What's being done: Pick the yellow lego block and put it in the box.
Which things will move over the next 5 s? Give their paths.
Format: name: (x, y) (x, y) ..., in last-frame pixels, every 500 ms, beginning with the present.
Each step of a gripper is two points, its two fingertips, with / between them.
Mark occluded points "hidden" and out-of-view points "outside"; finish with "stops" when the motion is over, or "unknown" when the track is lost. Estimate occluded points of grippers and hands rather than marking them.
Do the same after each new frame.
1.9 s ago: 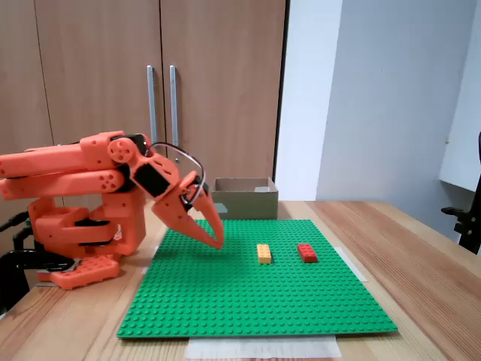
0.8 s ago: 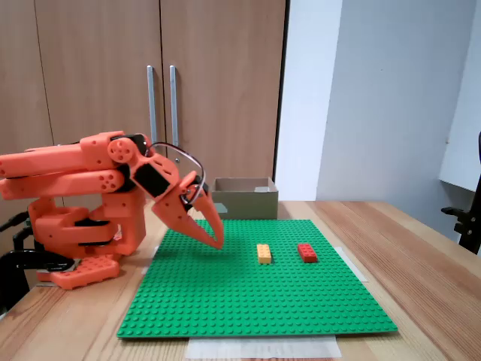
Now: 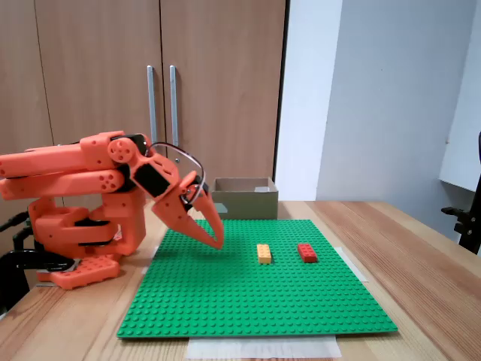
gripper: (220, 250)/(220, 250) (220, 250)/(220, 250) (220, 250)/(220, 250) (220, 250)/(220, 250) (220, 250)/(220, 250) (220, 250)/(220, 250) (220, 250)/(220, 250) (220, 250)/(220, 250) (219, 251)/(219, 251) (217, 241)/(220, 239) (225, 224)/(236, 220)

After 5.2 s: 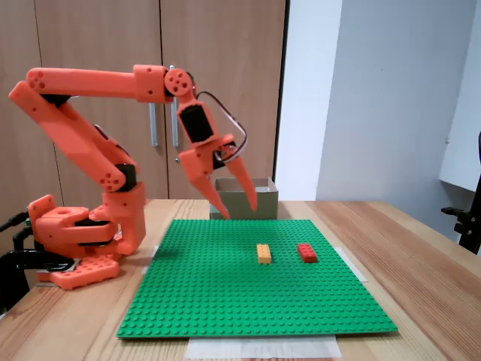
yellow lego block: (264, 253) (264, 253) (264, 253) (264, 253) (264, 253) (264, 253) (261, 253) (255, 253) (257, 234) (259, 215) (256, 192)
gripper: (231, 221)/(249, 215) (241, 220)/(269, 215) (251, 231)/(278, 229) (258, 250)/(284, 250) (257, 255)/(283, 256) (255, 256)/(279, 258) (256, 256)/(267, 257) (251, 256)/(259, 256) (255, 246)/(263, 246) (255, 222)/(263, 220) (255, 197)/(262, 194)

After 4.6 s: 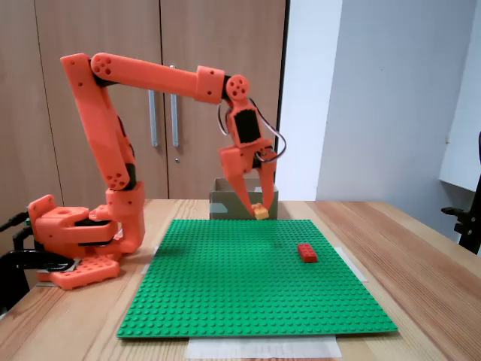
yellow lego block: (259, 211) (256, 187) (252, 162) (249, 167) (247, 172) (245, 176) (245, 181) (245, 185) (245, 189) hidden hidden
gripper: (256, 216)/(264, 214) (256, 191)/(262, 188) (251, 170)/(256, 167) (236, 171)/(240, 167) (241, 175)/(245, 172) (242, 179)/(246, 176) (239, 186)/(243, 184) (238, 190)/(242, 187) (240, 193)/(244, 190) stops

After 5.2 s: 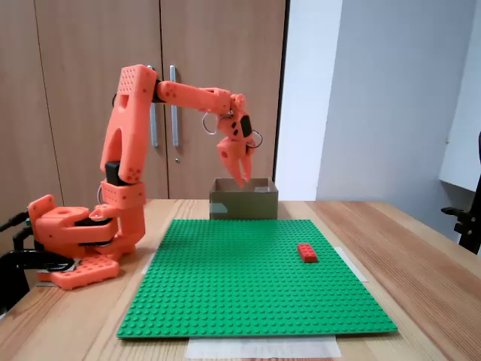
gripper: (241, 186)/(246, 183) (251, 177)/(254, 175) (253, 163)/(253, 163) (253, 155)/(253, 155) (258, 158)/(258, 158) (273, 157)/(273, 157) (286, 144)/(286, 144) (301, 122)/(301, 122) (306, 131)/(306, 131) (288, 145)/(288, 144) (276, 164)/(276, 164)

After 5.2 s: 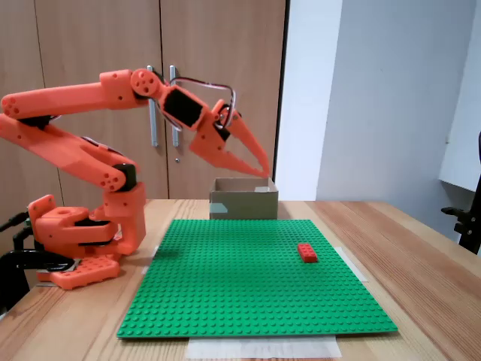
gripper: (271, 175)/(271, 175) (262, 194)/(263, 194) (250, 215)/(250, 214) (233, 239)/(233, 239) (229, 246)/(229, 246) stops

